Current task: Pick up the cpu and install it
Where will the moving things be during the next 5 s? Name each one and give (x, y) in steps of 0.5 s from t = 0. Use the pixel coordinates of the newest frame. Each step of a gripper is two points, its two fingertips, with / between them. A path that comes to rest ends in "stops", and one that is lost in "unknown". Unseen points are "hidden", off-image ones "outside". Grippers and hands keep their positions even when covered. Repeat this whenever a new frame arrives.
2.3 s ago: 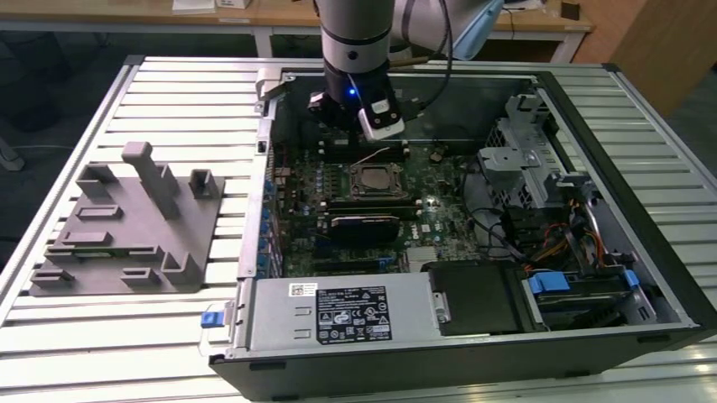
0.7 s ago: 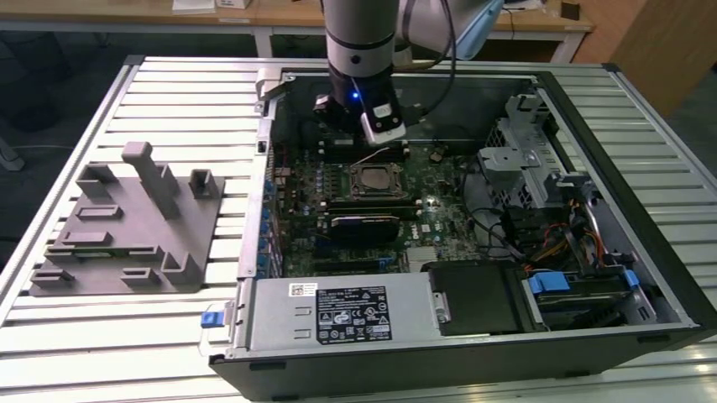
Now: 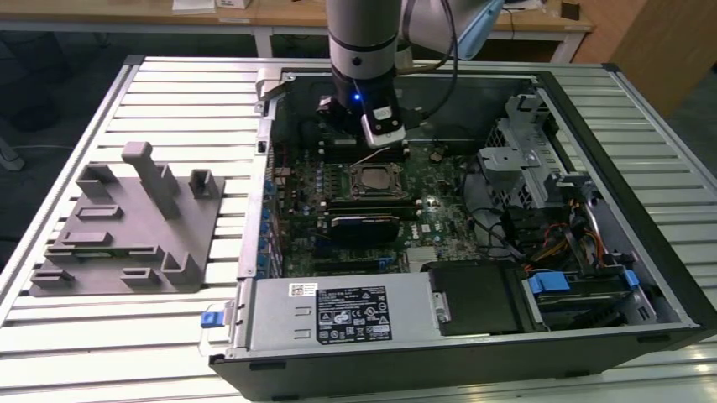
gripper: (362, 147)/(361, 147) (364, 148)/(364, 148) (370, 148)/(370, 148) (374, 148)/(374, 147) (375, 148)/(375, 148) stops

